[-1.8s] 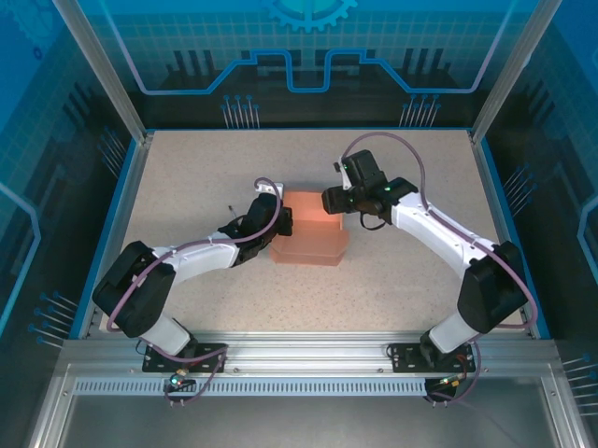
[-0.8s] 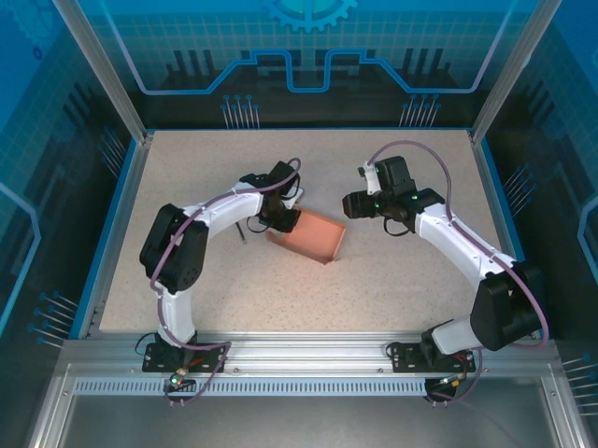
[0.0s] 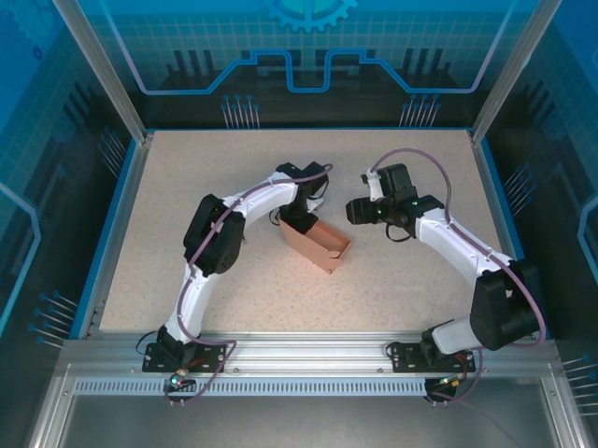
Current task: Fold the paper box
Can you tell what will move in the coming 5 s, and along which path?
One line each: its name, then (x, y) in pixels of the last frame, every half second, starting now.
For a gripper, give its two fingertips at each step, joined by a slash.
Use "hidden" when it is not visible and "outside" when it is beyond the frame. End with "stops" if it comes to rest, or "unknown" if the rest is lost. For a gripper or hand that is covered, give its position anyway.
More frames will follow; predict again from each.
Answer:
orange paper box: (316, 244) (318, 244) (321, 244) (325, 242) (325, 240) (329, 240) (332, 240) (333, 238) (334, 239) stops
robot's left gripper: (296, 234)/(297, 234) (301, 232)/(302, 233) (309, 226)/(309, 228) (320, 220)/(320, 223) (324, 220)/(324, 226) (330, 214)/(330, 227) (335, 212)/(335, 229) (346, 201)/(348, 219) (350, 197)/(354, 215) (347, 209)/(351, 224) (344, 203)/(348, 217)
robot's right gripper: (351, 210)/(372, 207) (362, 214)/(383, 212) (375, 222)/(396, 222) (378, 224)/(399, 225) (379, 224)/(400, 225) (378, 225)/(399, 226) (377, 225)/(398, 226) (376, 234)/(397, 235) (372, 238)/(392, 239) stops

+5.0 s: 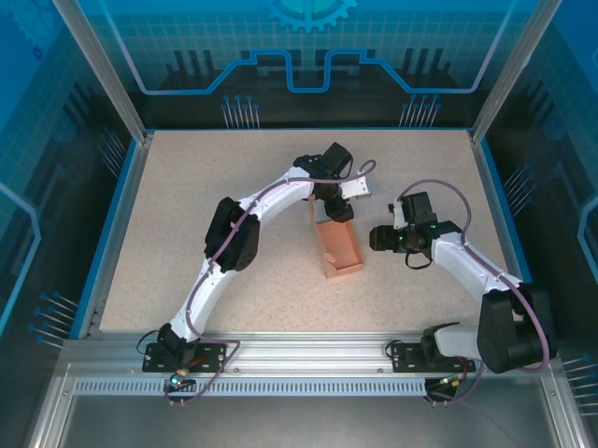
orange paper box: (335, 243) (335, 243) (335, 243) (333, 243) (325, 240) (319, 238) (319, 238) (319, 236) (320, 231) (323, 224) (327, 217)
robot's left gripper: (344, 203)/(348, 217) (350, 195)/(354, 210) (355, 168)/(365, 183) (302, 137)/(320, 145) (253, 167)/(274, 168) (236, 182)/(257, 181) (237, 184)/(257, 183) (238, 184)/(258, 183) (238, 186)/(258, 184) (239, 190)/(259, 189) (241, 194)/(260, 193)
robot's right gripper: (374, 240)/(395, 241) (376, 241)/(396, 242) (358, 246)/(376, 247) (339, 260)/(355, 261) (321, 270)/(338, 268) (340, 230)/(354, 223) (337, 222)/(344, 216) (337, 227)/(342, 221) (341, 225)/(342, 223) (343, 224)/(344, 223) (359, 221)/(360, 220)

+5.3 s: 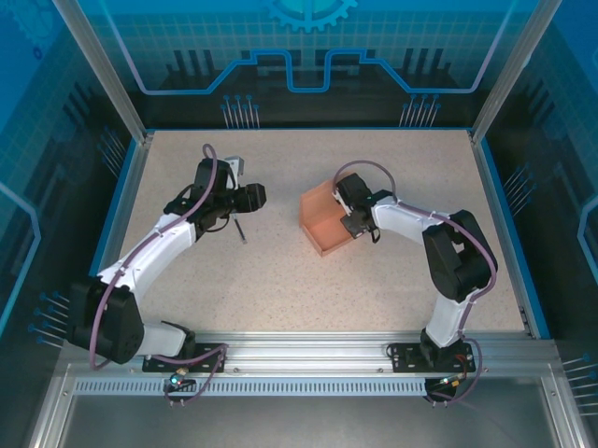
black pen: (237, 224) (237, 224) (237, 224) (237, 224) (237, 224) (237, 224) (237, 224) (239, 219) (257, 198) (299, 210) (333, 217)
robot's left gripper: (242, 195)/(261, 193) (242, 197)/(262, 195) (240, 202)/(260, 200) (228, 221)/(247, 216) (230, 223)/(244, 219) (233, 226)/(242, 224) (234, 226)/(237, 225) (235, 222)/(238, 222) (252, 197)/(255, 197) (300, 212)/(303, 213) (333, 217)/(335, 219)
robot's right gripper: (360, 222)/(361, 221) (359, 225)/(362, 224) (356, 226)/(367, 221) (349, 219)/(366, 212) (341, 215)/(358, 207) (340, 215)/(356, 207) (340, 218)/(356, 209) (327, 224)/(341, 214) (319, 226)/(335, 212) (361, 195)/(389, 192) (372, 211)/(400, 211)

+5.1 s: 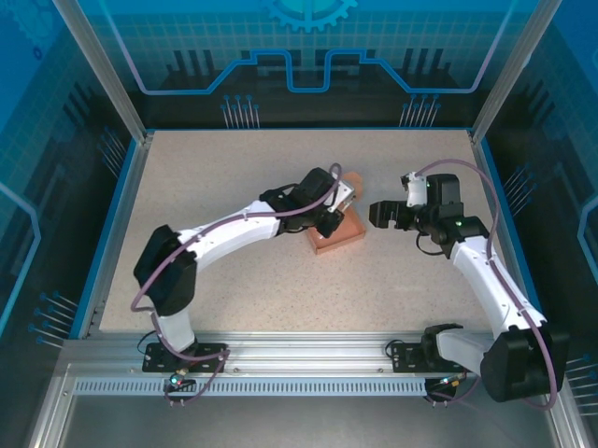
black pen: (337, 217) (336, 224) (334, 227) (331, 228) hidden hidden hidden (326, 230) stops
robot's left gripper: (335, 218)/(337, 219) (335, 223)/(337, 225) (328, 226)/(330, 228) (327, 223)/(331, 229) (327, 215)/(338, 225) (284, 192)/(300, 198) (255, 193)/(273, 193) (264, 201)/(282, 202) (277, 205)/(293, 211) (281, 208)/(294, 213) (287, 200)/(296, 203)
robot's right gripper: (372, 211)/(401, 210) (375, 216)/(404, 217) (375, 216)/(404, 217) (373, 217)/(402, 218) (361, 224)/(387, 225) (337, 231)/(360, 232) (335, 237)/(359, 236) (352, 211)/(377, 204) (352, 201)/(367, 192) (353, 198)/(361, 192) (351, 197)/(357, 192)

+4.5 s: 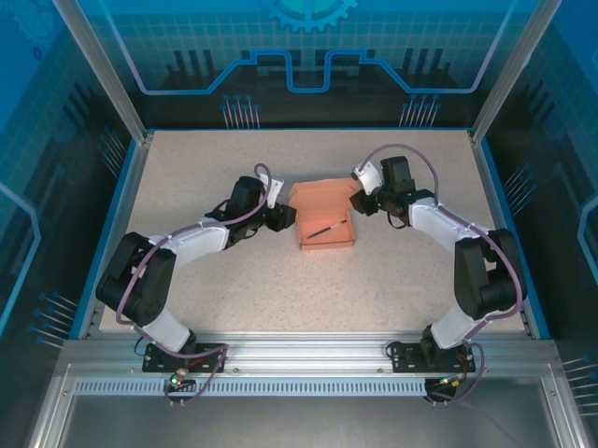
orange paper box: (325, 214) (324, 213) (323, 212) (322, 208) (320, 204) (319, 201) (319, 203) (319, 206) (318, 212) (318, 218) (318, 223)
black pen: (326, 230) (326, 229) (325, 229) (323, 225) (321, 221) (319, 218) (320, 219) (320, 221) (319, 224) stops
robot's left gripper: (282, 207)/(294, 212) (287, 199)/(296, 203) (292, 200)/(293, 201) (292, 200)/(293, 200) (290, 191)/(290, 191) (291, 189)/(291, 189) (291, 192)/(292, 192) (292, 196)/(292, 196) (290, 206)/(291, 206) (289, 215)/(290, 215) (290, 218)/(290, 218)
robot's right gripper: (353, 198)/(361, 193) (351, 197)/(357, 192) (351, 198)/(354, 195) (351, 196)/(351, 195) (346, 190)/(346, 190) (345, 187)/(345, 187) (344, 188)/(344, 188) (343, 192)/(344, 192) (343, 200)/(343, 200) (342, 208)/(343, 208) (343, 212)/(343, 212)

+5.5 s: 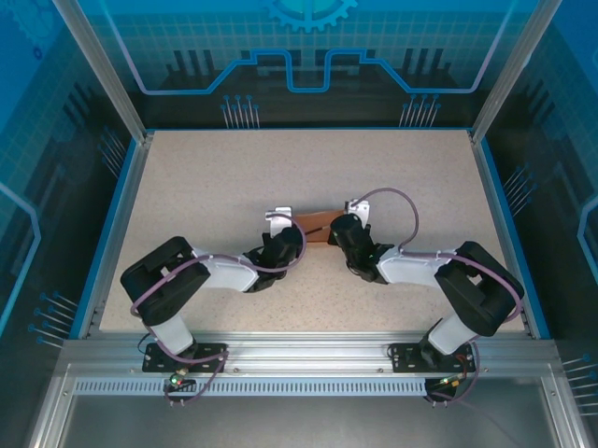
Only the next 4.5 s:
robot's left gripper: (288, 225)/(289, 225) (284, 227)/(288, 227) (275, 230)/(290, 231) (271, 232)/(291, 234) (274, 226)/(295, 233) (284, 186)/(304, 189) (312, 202)/(326, 203) (313, 211)/(326, 212) (313, 217)/(326, 218) (314, 217)/(327, 217)
robot's right gripper: (344, 220)/(344, 220) (343, 224)/(343, 224) (345, 224)/(345, 224) (347, 224)/(347, 224) (346, 224)/(347, 224) (346, 224)/(346, 224) (346, 224)/(347, 224) (345, 224)/(347, 224) (344, 237)/(353, 236) (341, 239)/(354, 234)

